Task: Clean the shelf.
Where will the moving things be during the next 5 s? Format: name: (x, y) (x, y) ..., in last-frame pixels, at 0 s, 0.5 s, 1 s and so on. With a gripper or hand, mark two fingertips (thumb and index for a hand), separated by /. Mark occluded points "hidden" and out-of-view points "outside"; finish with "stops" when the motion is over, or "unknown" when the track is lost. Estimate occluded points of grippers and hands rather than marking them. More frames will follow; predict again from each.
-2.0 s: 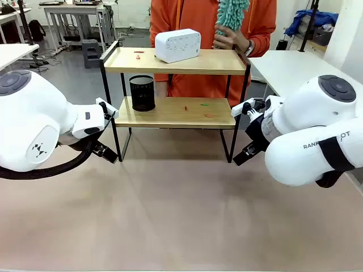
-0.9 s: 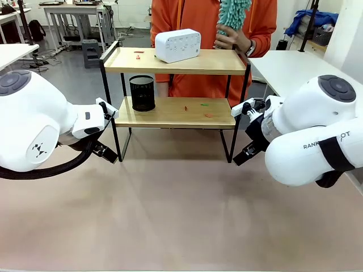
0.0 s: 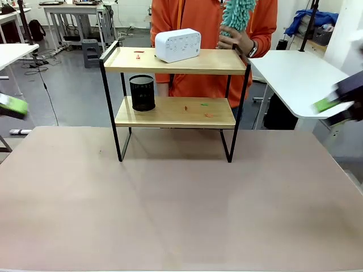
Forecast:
teal microfiber duster: (238, 5) (245, 6) (282, 36) (284, 56) (286, 75) (287, 74) (286, 75) (286, 75) (284, 79) (310, 82) (344, 105)
hand on the right: (240, 29)/(220, 27) (244, 31)/(223, 29) (263, 52)/(247, 52) (265, 60)/(251, 64) (267, 69)/(255, 76) (267, 69)/(255, 75) (265, 70)/(255, 76) (264, 71)/(254, 77) (265, 79)/(257, 93) (245, 103)/(245, 114) (230, 112)/(233, 121)
robot's left gripper: (31, 114)/(33, 120) outside outside stops
robot's right gripper: (325, 125)/(312, 111) outside outside outside (341, 100)/(343, 65) (303, 94)/(301, 63) (294, 93)/(292, 67) (293, 85)/(292, 75) (293, 81)/(292, 79) (317, 82)/(317, 80) outside

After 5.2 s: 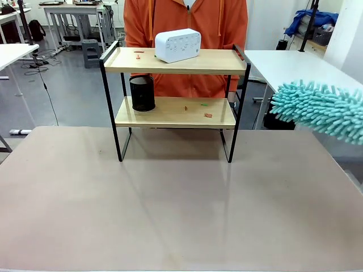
teal microfiber duster: (355, 120) (355, 122) (355, 122) (355, 122) (350, 120) (310, 128) (285, 127) (265, 117) (245, 111) (232, 113) (219, 120)
black mesh pen cup: (142, 94) (142, 94) (148, 88) (177, 60) (205, 30) (209, 24) (212, 18) (219, 16) (220, 15) (218, 15) (217, 16)
small red paper scrap: (186, 108) (186, 108) (186, 108) (186, 108) (186, 108) (186, 108) (186, 108) (186, 108) (186, 108) (186, 108) (175, 119)
crumpled orange paper scrap: (208, 116) (208, 116) (208, 116) (208, 116) (208, 116) hidden hidden (208, 116) (208, 116) (208, 116) (198, 127)
hand on the left: outside outside outside (147, 110)/(144, 118) (149, 112)/(146, 120) (151, 112)/(147, 120) (157, 110)/(154, 118) (164, 108)/(160, 116) stops
hand on the right: (228, 110)/(231, 119) (195, 91)/(196, 101) (156, 78)/(152, 89) (181, 53)/(177, 60) (210, 21)/(211, 23) (214, 14)/(217, 16) (218, 8)/(219, 9) (225, 7)/(225, 7) (227, 6)/(226, 6) (225, 6)/(223, 7) (224, 8)/(222, 8)
robot's right gripper: outside outside outside outside outside outside (332, 148)/(332, 149) (295, 127)/(294, 128) (267, 126)/(265, 126) (243, 132)/(242, 132) (241, 137)/(239, 137)

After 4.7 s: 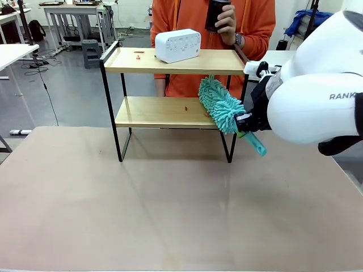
teal microfiber duster: (229, 114) (213, 124) (196, 133) (209, 136) (266, 130) (323, 123) (357, 108) (355, 109) (355, 109) (355, 109) (352, 88)
black mesh pen cup: (217, 16) (217, 17) (216, 17) (216, 18) (217, 18) (218, 18) (207, 29) (171, 76) (165, 91) stops
white power strip: (178, 45) (178, 45) (178, 45) (178, 45) (178, 45) (178, 45) (178, 45) (178, 45) (178, 45) (178, 45) (198, 14)
small red paper scrap: (186, 108) (168, 126) (150, 144) (137, 159) (132, 169) (126, 179) stops
crumpled orange paper scrap: (208, 116) (192, 135) (176, 154) (166, 166) stops
hand on the left: (164, 107)/(161, 114) (165, 107)/(162, 114) (165, 107)/(162, 114) (166, 107)/(162, 114) (166, 107)/(163, 114) (167, 107)/(163, 114) (166, 107)/(163, 114) (165, 107)/(162, 114) outside outside (153, 109)/(149, 117)
hand on the right: (224, 7)/(222, 8) (223, 8)/(221, 9) (223, 9)/(221, 9) (223, 9)/(220, 10) (224, 10)/(222, 10) (224, 10)/(223, 11) (214, 23)/(211, 24) (179, 70)/(173, 80) (179, 70)/(182, 93) (188, 27)/(193, 37) (205, 12)/(199, 12)
robot's right gripper: (241, 135)/(240, 135) (239, 136)/(237, 136) (221, 144)/(219, 144) (224, 164)/(223, 164) (250, 163)/(249, 163) outside outside outside outside outside outside

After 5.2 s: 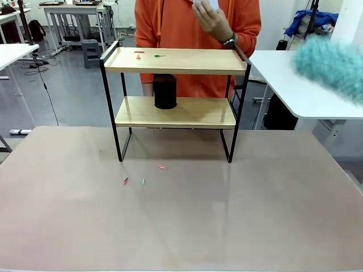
teal microfiber duster: (352, 79) (306, 46) (284, 47) (260, 46) (225, 46) (201, 49) (172, 52) (177, 66) (204, 67) (233, 65) (343, 34)
white power strip: (206, 2) (200, 3) (199, 2) (206, 2) (213, 2) hidden hidden (211, 2) (213, 2) (216, 2) (216, 2)
thin red paper scrap: (139, 52) (139, 52) (139, 52) (139, 52) (139, 52) (139, 52) (124, 54) hidden hidden (166, 192) (166, 192)
small orange paper scrap: (138, 57) (138, 57) (138, 57) (138, 57) (138, 57) (138, 57) (130, 59) hidden hidden (123, 184) (123, 184)
long green paper scrap: (159, 56) (159, 56) (159, 56) (159, 56) (159, 56) (159, 56) hidden (120, 151) (117, 176) (113, 207) (112, 214)
hand on the left: (153, 109)/(149, 117) (149, 111)/(146, 119) (148, 111)/(145, 119) (153, 110)/(150, 118) (158, 110)/(155, 118) outside outside outside outside (160, 108)/(157, 116) (160, 108)/(157, 116)
hand on the right: (212, 6)/(201, 1) (205, 9)/(195, 5) (203, 7)/(194, 3) (212, 7)/(200, 1) (223, 9)/(209, 2) (231, 10)/(218, 4) (232, 9)/(219, 3) (221, 8)/(207, 0) (221, 7)/(207, 0) (223, 7)/(210, 0) (224, 7)/(210, 0)
robot's right gripper: outside (327, 60)/(326, 60) (313, 69)/(311, 69) (278, 61)/(277, 62) (243, 62)/(242, 63) (219, 64)/(217, 64) (190, 67)/(189, 67) (215, 76)/(214, 76) (266, 87)/(266, 87) (275, 84)/(275, 84) outside

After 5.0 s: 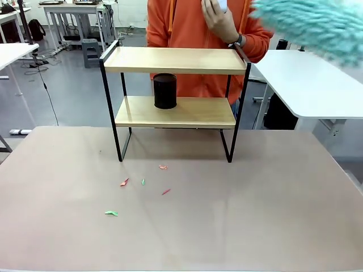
teal microfiber duster: (343, 34) (358, 93) (357, 113) (358, 107) (358, 103) (339, 78) (312, 128) (291, 150) (262, 159) (251, 152) (251, 150)
white power strip: (216, 2) (211, 2) (195, 18) (177, 42) stops
hand on the right: (224, 7)/(210, 0) (219, 7)/(205, 0) (207, 14)/(194, 16) (199, 44)/(191, 56) (212, 89)/(208, 97) (240, 122)/(244, 133) outside (245, 111)/(247, 122) (233, 111)/(235, 122) (225, 112)/(228, 122) (227, 114)/(230, 124)
robot's left gripper: outside outside outside outside outside/(2, 98) (74, 45)/(98, 77) (98, 64)/(119, 95) (124, 82)/(137, 109) (157, 121)/(164, 137) (161, 144)/(173, 154) (161, 153)/(174, 160)
robot's right gripper: outside outside outside outside outside outside outside (335, 173)/(336, 173) (309, 174)/(310, 174) (308, 159)/(309, 159) (306, 159)/(307, 159)

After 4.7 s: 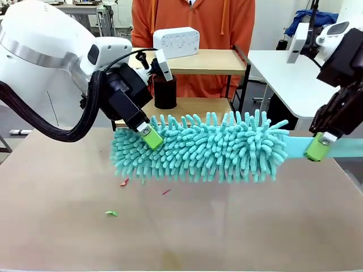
teal microfiber duster: (251, 148) (250, 151) (250, 151) (250, 152) (241, 156) (231, 158) (220, 142) (150, 41) (47, 15) (21, 42) (16, 76)
hand on the right: (224, 112)/(227, 122) (230, 115)/(233, 125) (236, 120)/(238, 131) (238, 120)/(240, 131) (239, 120)/(241, 132) (239, 121)/(242, 132) (239, 121)/(241, 132) (238, 121)/(241, 132) stops
robot's left gripper: (159, 147)/(172, 156) (161, 158)/(174, 164) (165, 161)/(170, 164) (165, 162)/(170, 164) (162, 167)/(167, 168) (158, 167)/(163, 169) (152, 157)/(157, 159) (100, 94)/(108, 98) outside (13, 81)/(14, 90) (19, 87)/(20, 97)
robot's right gripper: (307, 157)/(308, 157) (306, 160)/(307, 159) (307, 160)/(308, 159) (307, 160)/(308, 159) (299, 144)/(305, 139) (319, 142)/(324, 120) (329, 152)/(333, 126) (328, 148)/(333, 122) stops

